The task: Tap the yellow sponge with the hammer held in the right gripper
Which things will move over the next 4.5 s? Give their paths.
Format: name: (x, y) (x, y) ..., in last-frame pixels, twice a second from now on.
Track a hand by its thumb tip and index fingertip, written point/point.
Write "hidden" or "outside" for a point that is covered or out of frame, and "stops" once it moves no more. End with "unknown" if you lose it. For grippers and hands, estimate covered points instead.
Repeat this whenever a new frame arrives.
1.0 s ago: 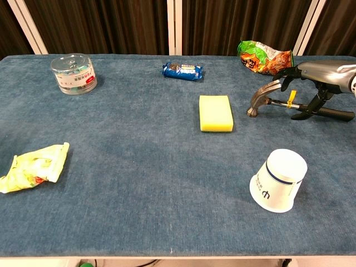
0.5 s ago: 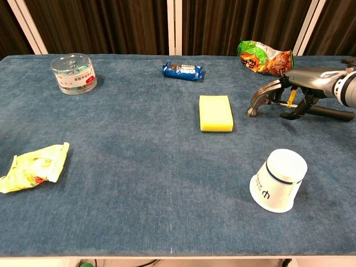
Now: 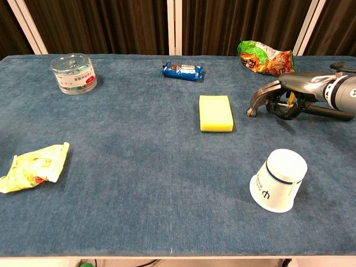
claw hammer with black handle: (296, 106) (296, 104) (298, 101) (298, 94) (293, 89) (269, 81) (263, 75) (258, 87) (273, 78) (277, 75)
right robot hand: (282, 117)/(277, 113) (284, 114)/(280, 112) (287, 113)/(283, 111) (288, 108)/(284, 107) (283, 102)/(279, 100) (259, 94)/(255, 92) (254, 89)/(249, 86) (249, 100)/(244, 98) (263, 91)/(258, 89) (266, 87)/(262, 85)

